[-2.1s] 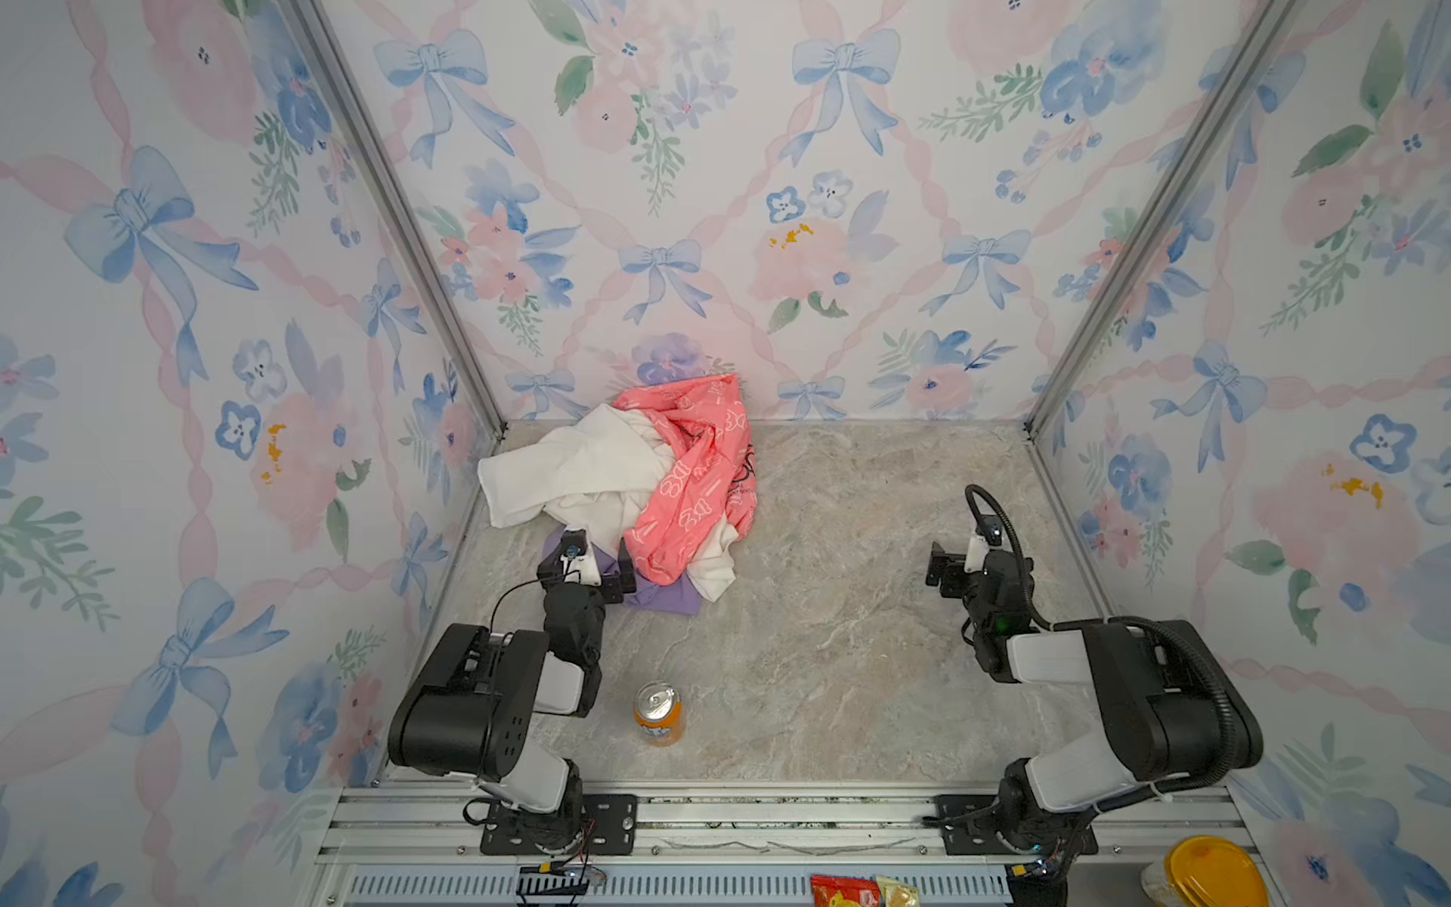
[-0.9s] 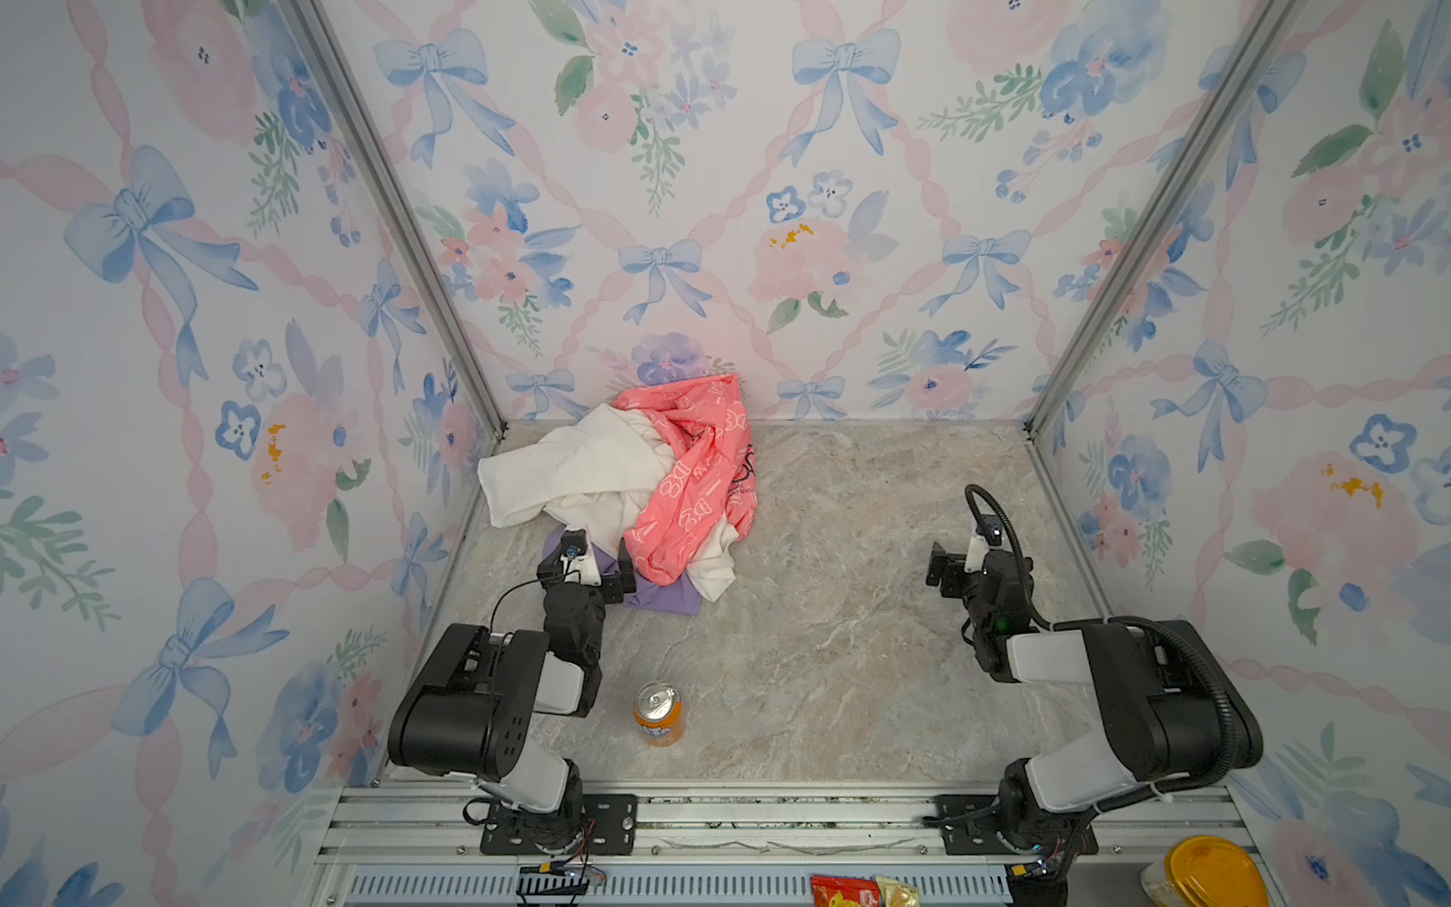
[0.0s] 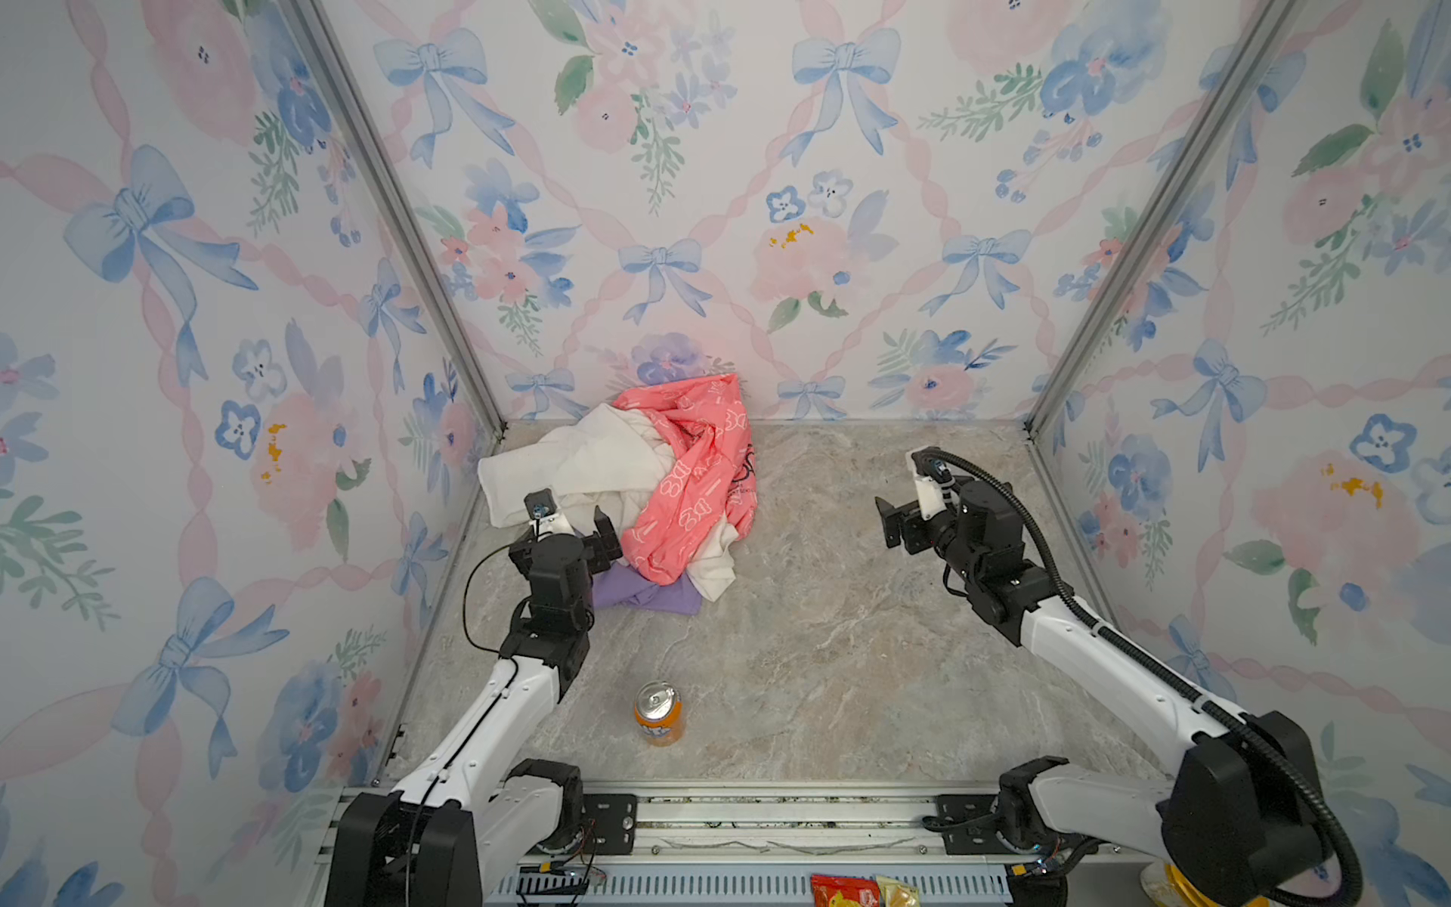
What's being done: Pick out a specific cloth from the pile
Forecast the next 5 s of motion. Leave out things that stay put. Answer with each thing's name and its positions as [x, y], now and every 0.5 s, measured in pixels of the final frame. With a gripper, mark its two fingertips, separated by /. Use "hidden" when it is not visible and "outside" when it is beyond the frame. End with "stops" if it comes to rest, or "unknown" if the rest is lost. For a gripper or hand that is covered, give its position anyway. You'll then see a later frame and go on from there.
purple cloth: [623, 578] [623, 578] [623, 578] [623, 578] [611, 575] [596, 571] [582, 552] [572, 509] [574, 455] [607, 404] [663, 428]
pink patterned cloth: [694, 472] [694, 472] [694, 472] [694, 472] [689, 475] [684, 478] [679, 482] [676, 485] [673, 491] stops
robot's left gripper: [536, 529]/[597, 511] [546, 575]/[587, 543] [562, 604]/[592, 570] [580, 606]/[592, 592] [581, 564]/[583, 563] [562, 499]/[564, 498] [551, 457]/[553, 455] [548, 414]/[550, 412] [552, 343]/[554, 342] [549, 251]/[551, 251] [679, 289]/[681, 289]
robot's right gripper: [876, 501]/[931, 479] [765, 542]/[802, 496] [724, 589]/[750, 535] [726, 603]/[750, 548] [728, 606]/[751, 550] [727, 601]/[751, 545] [723, 594]/[747, 538] [717, 585]/[743, 530] [718, 572]/[748, 519] [734, 546]/[771, 498] [776, 508]/[823, 471]

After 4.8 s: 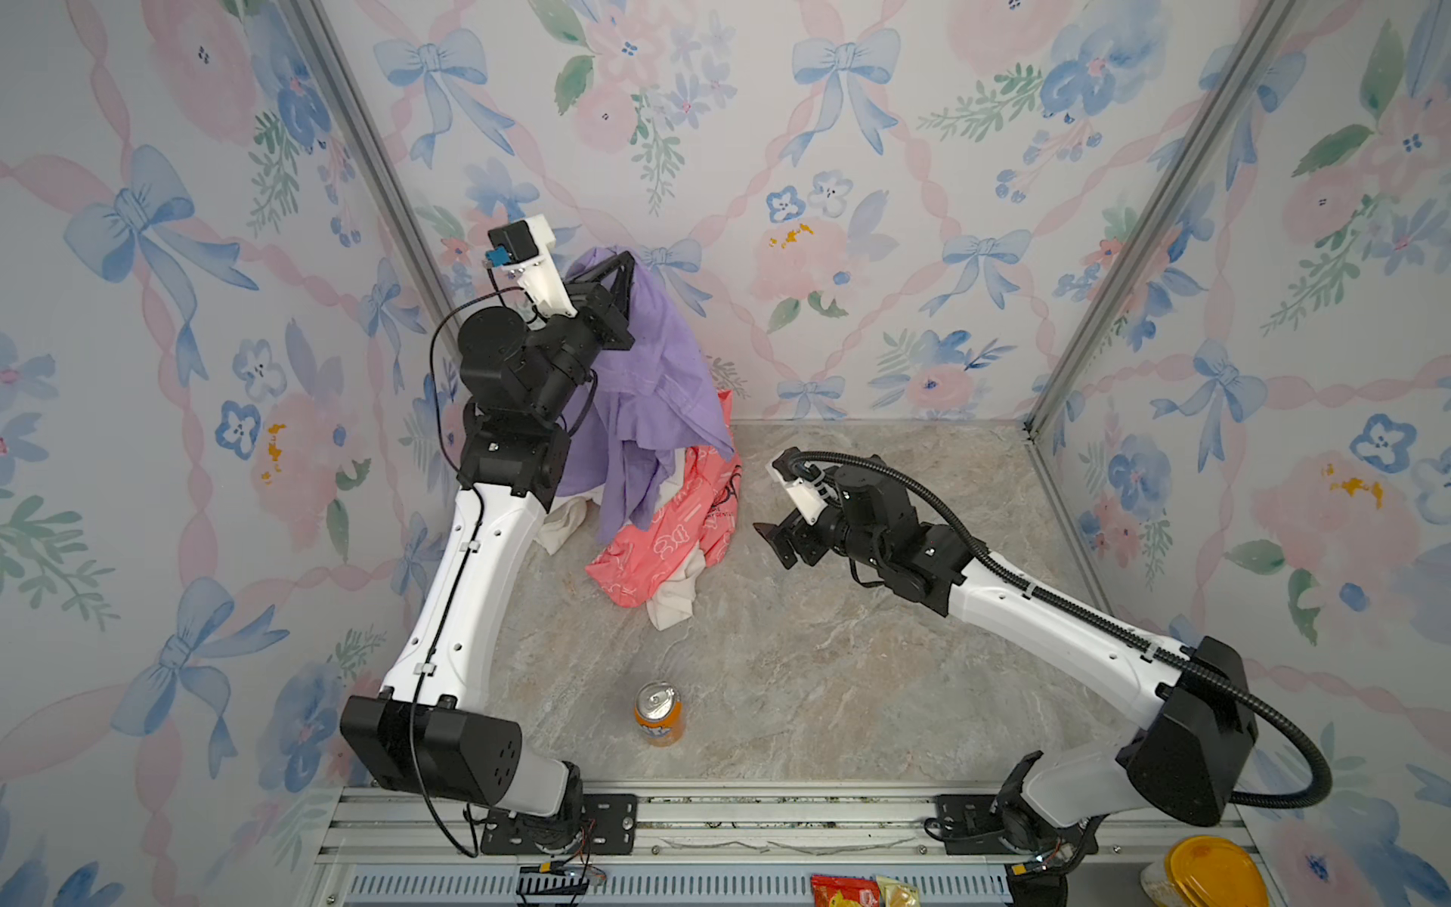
purple cloth: [642, 395] [705, 494] [705, 496] [707, 497] [707, 497] [728, 494] [760, 473] [806, 431] [998, 401] [950, 418] [939, 432]
robot's left gripper: [628, 258]/[630, 258] [711, 383]/[747, 382] [624, 396]/[679, 391] [608, 405]/[665, 399] [605, 411]/[661, 406] [595, 410]/[653, 403] [602, 396]/[659, 389] [604, 390]/[664, 382] stops
robot's right gripper: [757, 525]/[800, 482] [796, 493]/[845, 462] [777, 472]/[828, 451] [763, 487]/[795, 484] [768, 515]/[771, 516] [801, 471]/[802, 471] [872, 397]/[873, 397] [943, 299]/[945, 299] [999, 231]/[1001, 231] [987, 269]/[988, 269] [995, 294]/[996, 294]

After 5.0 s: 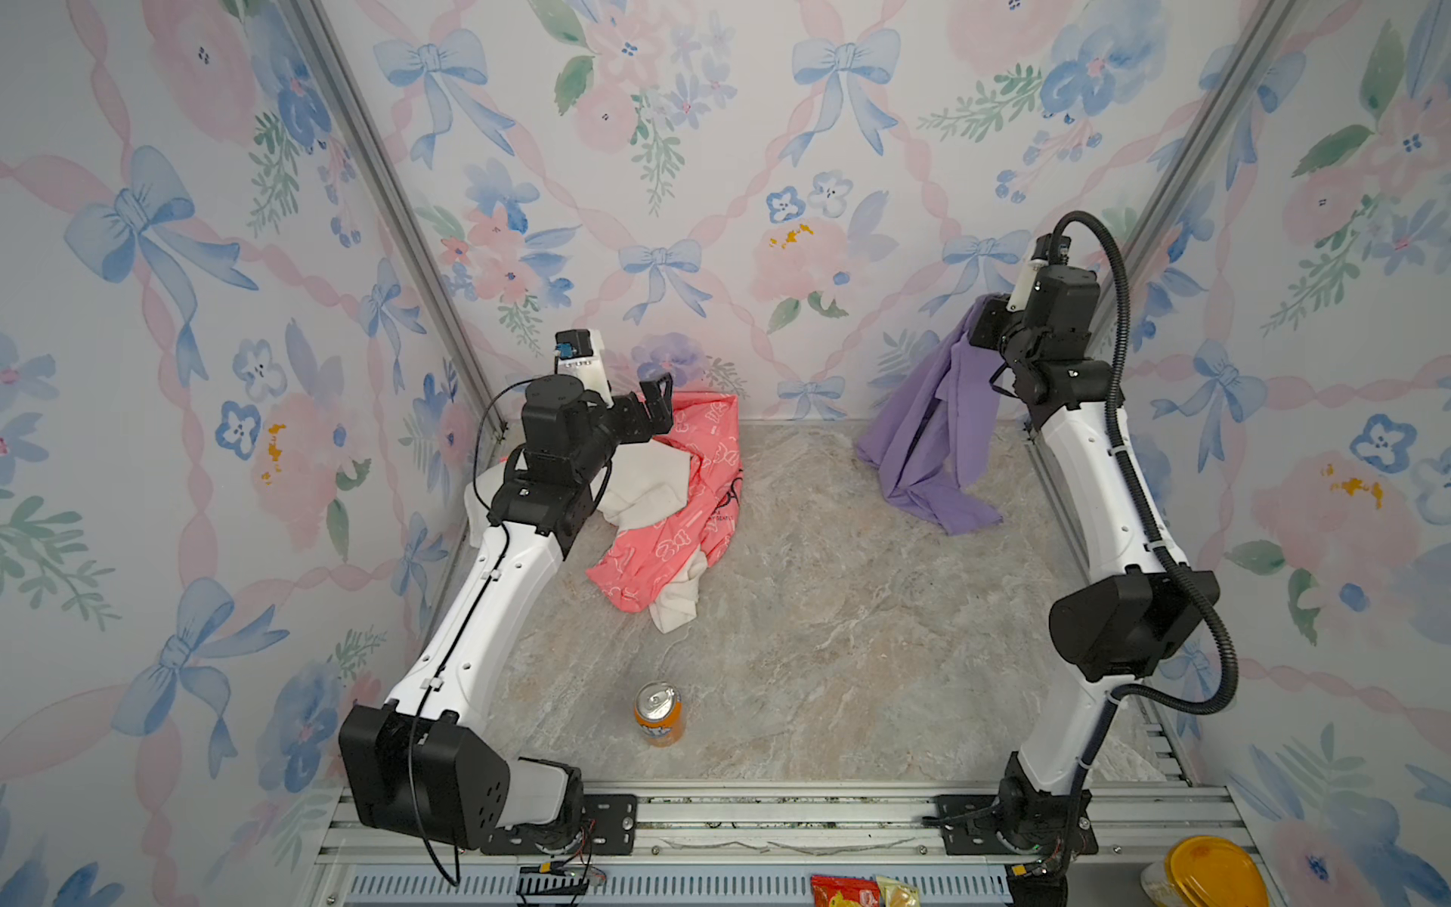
purple cloth: [939, 433] [943, 464] [941, 482] [943, 506] [943, 510] [943, 507] [942, 502] [948, 474] [953, 505] [949, 530] [952, 535]
robot's left gripper: [610, 385]/[669, 378] [608, 389]/[667, 383] [609, 392]/[668, 386] [610, 401]/[668, 395] [609, 397]/[667, 390] [635, 402]/[693, 407] [667, 408]/[725, 434] stops
robot's right gripper: [997, 301]/[998, 301] [1022, 395]/[1023, 395] [1023, 494]/[1024, 495] [995, 592]/[1008, 597] [989, 523]/[1037, 540] [918, 478]/[961, 475] [937, 493]/[938, 493] [990, 397]/[991, 397] [1005, 369]/[1007, 369] [949, 515]/[1003, 510] [940, 494]/[950, 495]

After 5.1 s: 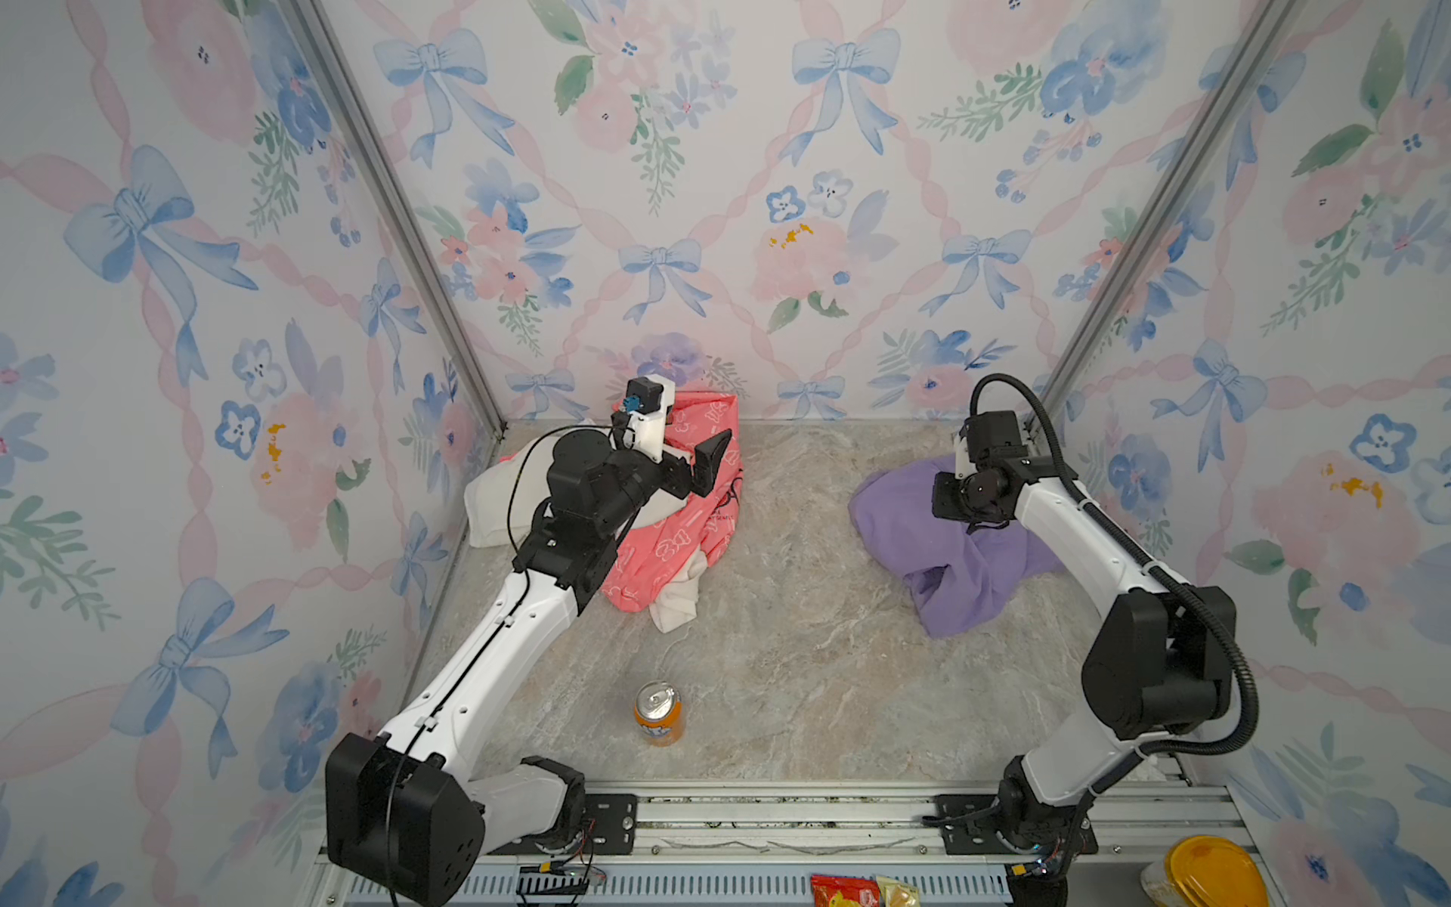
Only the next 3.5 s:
robot's left gripper: [671, 406]/[729, 433] [662, 410]/[721, 437] [645, 417]/[706, 434] [580, 469]/[641, 468] [547, 540]/[608, 533] [550, 554]/[608, 547] [563, 550]/[620, 547] [567, 548]/[624, 546]
robot's right gripper: [942, 505]/[948, 506] [937, 589]/[939, 589] [930, 575]/[943, 579] [967, 490]/[1015, 502] [950, 544]/[1009, 551] [941, 545]/[996, 551] stops

